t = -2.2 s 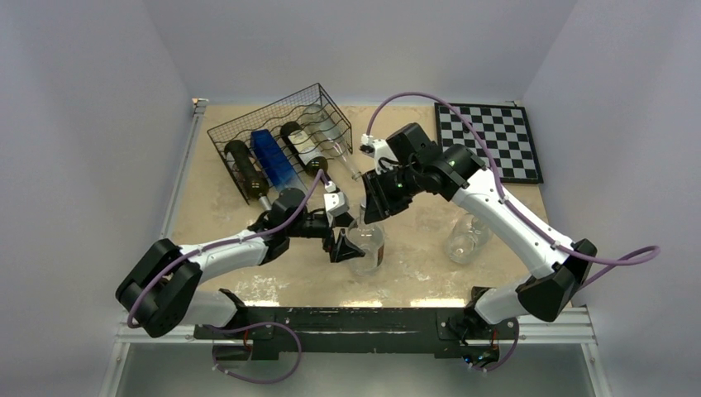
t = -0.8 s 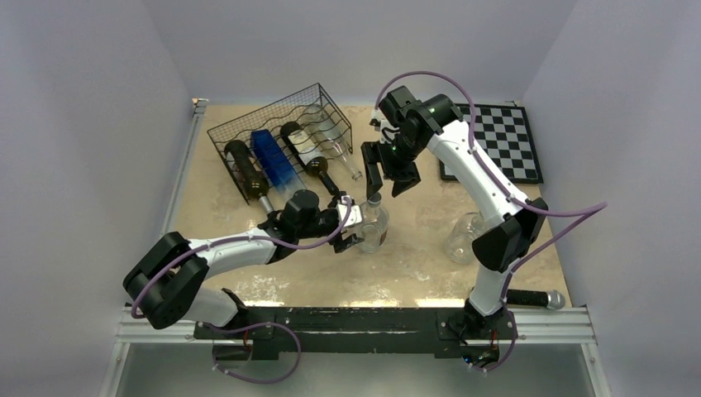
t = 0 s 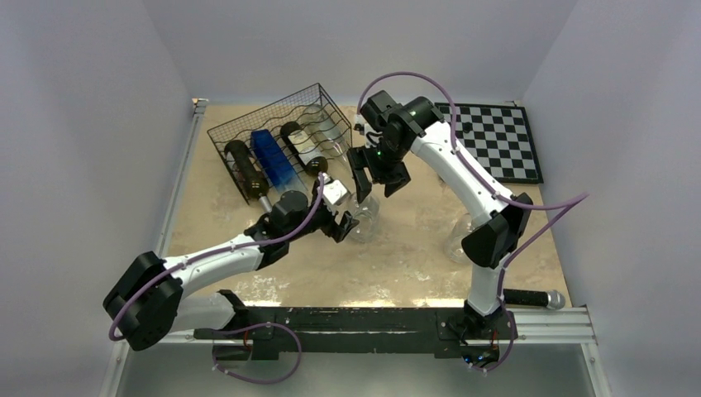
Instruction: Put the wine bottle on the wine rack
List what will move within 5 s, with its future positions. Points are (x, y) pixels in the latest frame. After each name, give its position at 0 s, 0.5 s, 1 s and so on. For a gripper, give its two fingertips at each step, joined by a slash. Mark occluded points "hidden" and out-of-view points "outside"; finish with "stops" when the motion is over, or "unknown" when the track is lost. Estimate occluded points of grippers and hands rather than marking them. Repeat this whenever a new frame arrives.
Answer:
clear glass bottle with dark label: (364, 216) (362, 216) (353, 226) (345, 234) (344, 238) (345, 245) (343, 254) (347, 250) (350, 245) (349, 243) (347, 239)
robot's left gripper: (340, 199)/(357, 220) (328, 189)/(349, 208) (322, 186)/(344, 204) (318, 189)/(342, 207) (302, 205)/(332, 212) (305, 236)/(332, 231) (317, 242)/(339, 234) (325, 234)/(345, 229) (327, 228)/(346, 225) stops
robot's right gripper: (360, 201)/(385, 195) (355, 201)/(375, 195) (359, 204)/(369, 202) (359, 221)/(368, 221) (368, 226)/(376, 225) (372, 239)/(379, 237) (375, 262)/(381, 260) (375, 285)/(381, 282) (376, 285)/(383, 280) (371, 275)/(383, 266) (362, 269)/(376, 258)

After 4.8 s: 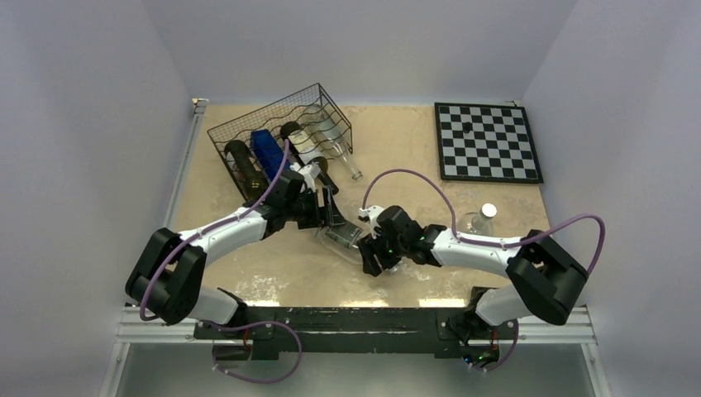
clear glass bottle with dark label: (348, 242) (347, 233) (357, 223) (379, 224) (384, 215) (370, 187) (334, 128) (324, 113) (316, 102) stops
robot's left gripper: (325, 226)/(345, 224) (322, 218)/(342, 216) (320, 224)/(340, 224) (320, 225)/(339, 228) (307, 212)/(329, 215) (280, 195)/(308, 197) (243, 179)/(276, 178) (241, 191)/(274, 190) (241, 197)/(273, 195) stops
robot's right gripper: (365, 270)/(380, 258) (364, 265)/(371, 259) (371, 259)/(379, 254) (395, 259)/(404, 254) (396, 249)/(406, 244) (387, 225)/(397, 220) (350, 164)/(360, 159) (337, 145)/(346, 141) (325, 127)/(333, 122) (325, 127)/(334, 123) (330, 134)/(339, 130)

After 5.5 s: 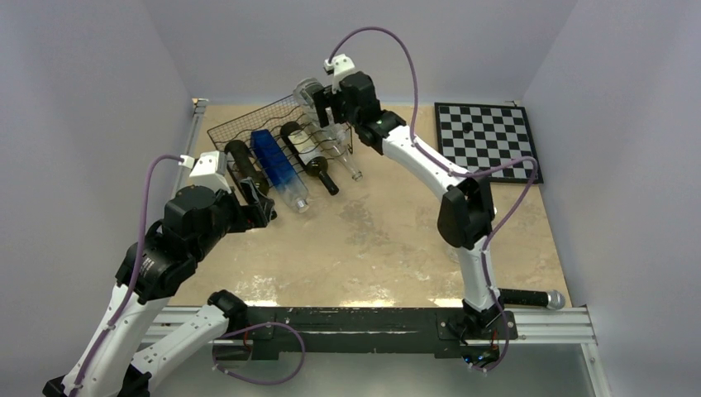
round clear bottle with silver cap: (469, 236) (469, 236) (469, 236) (469, 236) (468, 236) (428, 233) (380, 226) (359, 219) (356, 219) (360, 223) (359, 226)
robot's left gripper: (241, 203)/(272, 200) (244, 193)/(277, 191) (276, 172)/(306, 175) (289, 172)/(317, 177) (288, 171)/(316, 177) (288, 170)/(317, 176) (311, 208)/(335, 214) (333, 230)/(353, 241) (328, 225)/(349, 234) (326, 232)/(347, 241) (324, 235)/(346, 243)
robot's right gripper: (319, 110)/(346, 98) (361, 104)/(396, 91) (458, 171)/(497, 169) (469, 210)/(498, 215) (473, 216)/(485, 219) (448, 214)/(460, 215) (387, 205)/(398, 205) (364, 192)/(374, 193) (366, 206)/(375, 207) (372, 219)/(380, 218) (376, 251)/(384, 249)

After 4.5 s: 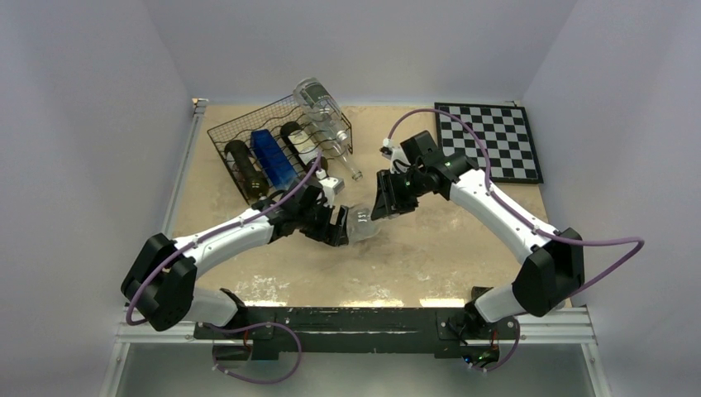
round clear bottle with silver cap: (360, 223) (359, 226) (359, 219) (361, 210) (363, 206) (368, 200) (370, 198) (386, 207) (387, 192) (370, 170) (320, 130)
robot's left gripper: (326, 232)/(347, 241) (324, 235)/(346, 243) (324, 229)/(346, 238) (324, 225)/(346, 234) (324, 226)/(344, 236) (323, 226)/(344, 236) (320, 227)/(341, 238) (313, 215)/(336, 226) (301, 202)/(327, 213) (285, 183)/(314, 193) (236, 163)/(271, 170)
robot's right gripper: (372, 219)/(381, 218) (376, 251)/(384, 249) (375, 252)/(383, 248) (380, 252)/(388, 247) (378, 248)/(388, 244) (378, 239)/(390, 235) (380, 234)/(389, 231) (398, 241)/(409, 238) (398, 223)/(408, 220) (386, 209)/(396, 205) (337, 160)/(347, 157)

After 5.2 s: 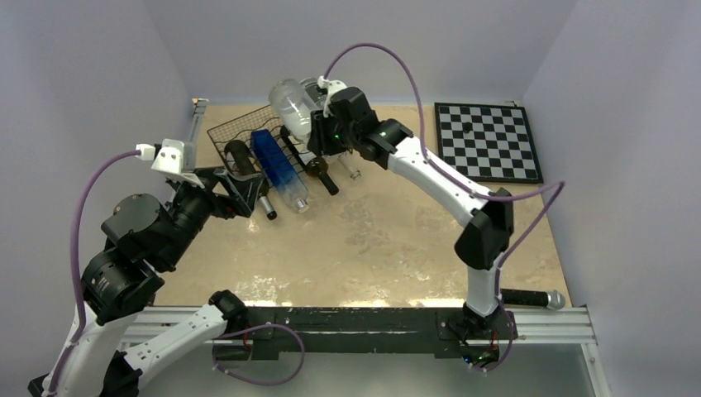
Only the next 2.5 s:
robot's left gripper: (227, 166)/(262, 173) (216, 184)/(251, 188) (215, 186)/(250, 189) (215, 186)/(251, 189) (213, 186)/(250, 187) (222, 161)/(261, 161)
robot's right gripper: (310, 146)/(319, 143) (303, 157)/(312, 154) (298, 147)/(307, 144) (290, 137)/(314, 129) (302, 100)/(336, 91) (448, 140)/(491, 141)

